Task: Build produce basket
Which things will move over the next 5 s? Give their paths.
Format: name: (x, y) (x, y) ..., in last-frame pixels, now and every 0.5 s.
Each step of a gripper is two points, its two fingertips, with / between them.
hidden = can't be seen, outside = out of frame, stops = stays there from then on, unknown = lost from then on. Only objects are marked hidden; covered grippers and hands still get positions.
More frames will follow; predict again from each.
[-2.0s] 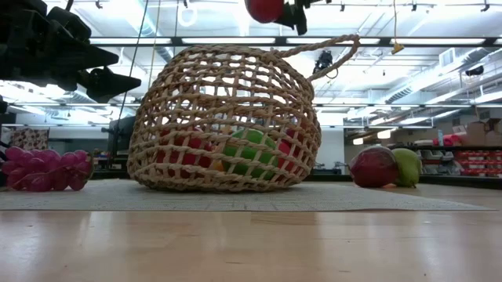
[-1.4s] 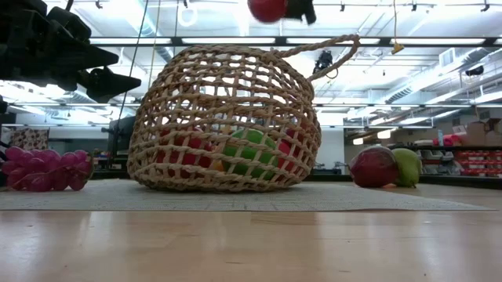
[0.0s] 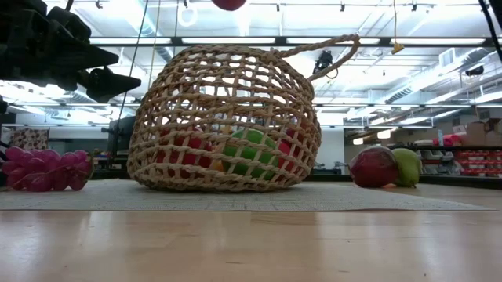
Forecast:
red apple: (229, 0) (235, 3) (240, 9) (241, 20) (241, 19) (243, 13) (246, 9) (259, 33) (253, 42) (239, 55) (228, 70)
robot's right gripper: outside (226, 5)/outside (229, 7)/(233, 10) (232, 16)/(237, 20) (229, 35)/(234, 37) outside/(245, 12) (226, 2)/(250, 29) (244, 30)/(269, 48) (233, 45)/(258, 64) (218, 47)/(243, 68) (205, 71)/(228, 90)

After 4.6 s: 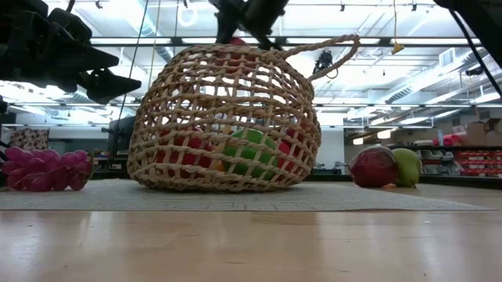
red apple: (236, 58) (226, 74) (195, 116) (169, 150) stops
robot's right gripper: (213, 56)/(239, 75) (205, 72)/(229, 91) (203, 65)/(230, 88) (225, 19)/(249, 46) (263, 5)/(287, 27) (288, 17)/(311, 33) (323, 24)/(344, 43) (350, 59)/(374, 73) (339, 35)/(357, 53) (397, 55)/(404, 70) (369, 112)/(374, 120)

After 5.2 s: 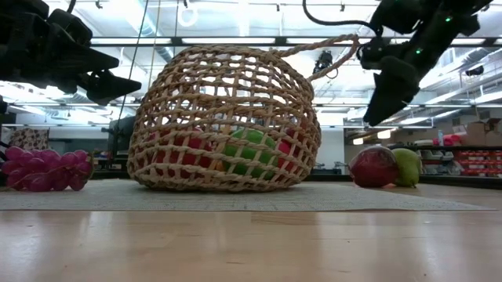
dark red pomegranate: (374, 167) (374, 167) (376, 167) (378, 157) (358, 105) (337, 54) hidden hidden hidden (270, 5) (255, 19)
green pear: (402, 168) (402, 168) (403, 168) (405, 168) (410, 168) (416, 168) (415, 168) (427, 168) (427, 168) (418, 168) (421, 168)
robot's right gripper: (364, 121)/(370, 127) (353, 141)/(360, 143) (359, 167)/(365, 166) (368, 173)/(373, 171) (337, 118)/(349, 124) (319, 56)/(333, 60) outside/(293, 3) outside outside outside (245, 25)/(244, 4)

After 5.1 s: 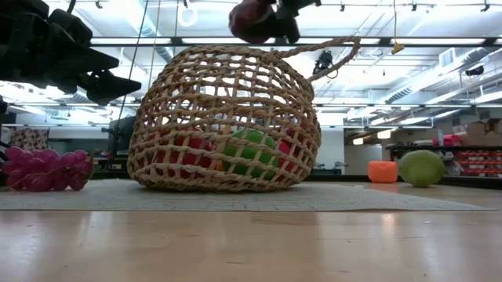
dark red pomegranate: (253, 21) (244, 26) (239, 26) (240, 16) (250, 7) (246, 47) (238, 73) (231, 110) (227, 128) (224, 139) (224, 139)
green pear: (421, 168) (430, 168) (428, 168) (424, 168) (435, 168) (430, 168) (428, 168) stops
robot's right gripper: (241, 30)/(240, 7) (233, 38)/(230, 8) (228, 35)/(229, 14) outside/(232, 20) outside/(236, 14) (235, 29)/(244, 53) (218, 71)/(231, 89) (214, 108)/(223, 118) (209, 119)/(211, 125) (214, 92)/(220, 100) (237, 52)/(243, 65)

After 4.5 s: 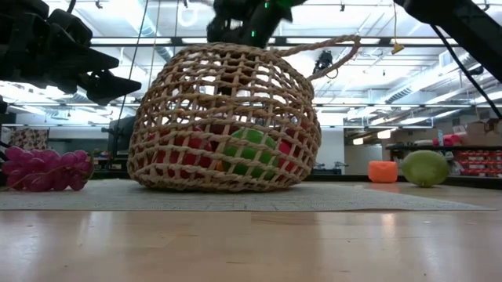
orange cylindrical piece: (383, 172) (383, 172) (383, 172) (383, 172) (383, 172) (383, 172) (384, 172) (384, 172) (369, 160) (317, 81) (288, 39)
robot's right gripper: (214, 92)/(220, 100) (237, 52)/(243, 65) (266, 73)/(279, 80) (325, 120)/(346, 122) (350, 154)/(372, 150) (363, 171)/(386, 166) (368, 173)/(394, 169) (364, 176)/(388, 174) (352, 161)/(370, 164) (301, 75)/(312, 90) outside/(280, 26)

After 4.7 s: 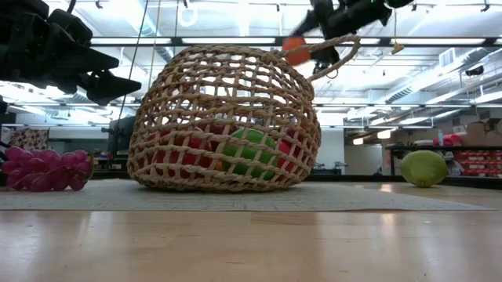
orange cylindrical piece: (296, 50) (284, 31) (272, 12) (260, 6) (250, 20) (240, 35) (245, 46) (237, 43) (236, 63) (237, 96) (255, 122)
robot's right gripper: (287, 39)/(295, 59) outside outside outside (244, 45)/(238, 23) (236, 51)/(232, 29) (239, 42)/(256, 51) (229, 27)/(240, 54) (218, 44)/(232, 66) (218, 92)/(229, 103) (227, 69)/(241, 82)

